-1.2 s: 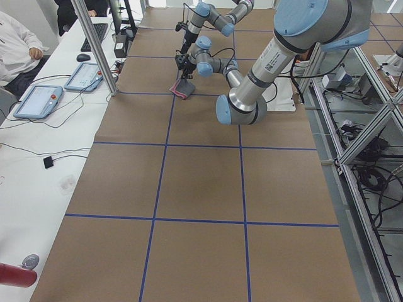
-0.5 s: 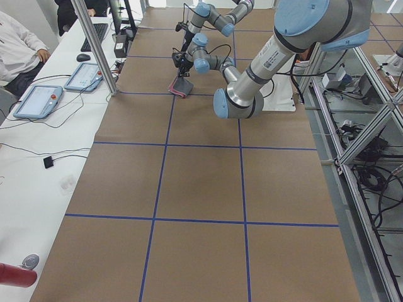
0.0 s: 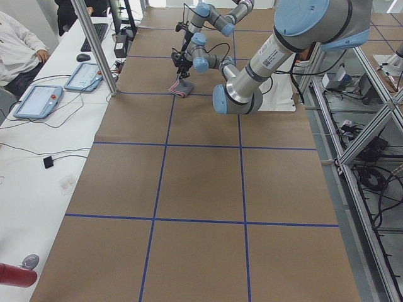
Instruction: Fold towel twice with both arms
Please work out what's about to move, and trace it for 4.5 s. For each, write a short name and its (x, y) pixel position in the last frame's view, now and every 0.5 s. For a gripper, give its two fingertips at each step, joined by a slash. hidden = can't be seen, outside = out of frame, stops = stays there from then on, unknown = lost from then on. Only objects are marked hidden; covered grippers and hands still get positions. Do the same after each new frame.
robot's left gripper: (180, 79)/(178, 74) (179, 80)/(177, 69) (177, 95)/(179, 85) (163, 126)/(170, 114) (152, 172)/(164, 157) (167, 220)/(176, 200) (173, 223)/(180, 201) (179, 225)/(185, 201) (183, 232)/(189, 208) (184, 233)/(190, 210)
robot's right gripper: (182, 59)/(186, 54) (181, 56)/(184, 50) (183, 42)/(184, 36) (190, 25)/(190, 18) (201, 14)/(199, 8) stops

